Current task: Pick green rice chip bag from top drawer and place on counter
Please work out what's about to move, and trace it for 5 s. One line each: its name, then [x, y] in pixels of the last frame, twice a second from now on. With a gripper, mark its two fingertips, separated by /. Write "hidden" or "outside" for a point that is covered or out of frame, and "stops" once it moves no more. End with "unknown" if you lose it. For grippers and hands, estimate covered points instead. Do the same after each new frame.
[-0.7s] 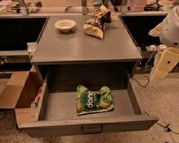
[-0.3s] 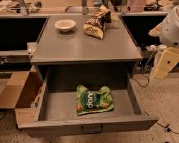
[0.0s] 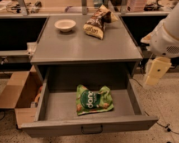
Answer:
green rice chip bag: [94, 101] [94, 101] [94, 101] [94, 101] [94, 101] [94, 101] [93, 98] [93, 92] [96, 85] [99, 80] [98, 62]
robot gripper: [147, 87]/[141, 41] [124, 106]/[117, 64] [113, 115]/[106, 75] [108, 115]/[101, 78] [104, 110]/[98, 77] [98, 107]/[94, 82] [94, 102]/[92, 88] [94, 94]/[94, 86] [98, 88]/[98, 81] [101, 82]/[102, 75] [101, 64]/[103, 57]

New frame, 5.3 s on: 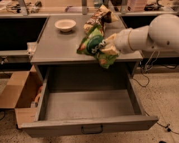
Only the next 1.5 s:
green rice chip bag: [98, 47] [96, 29] [95, 25] [95, 25]
robot gripper: [100, 50]/[103, 42] [98, 32]/[102, 25] [97, 28]/[101, 21] [96, 27]/[101, 21]

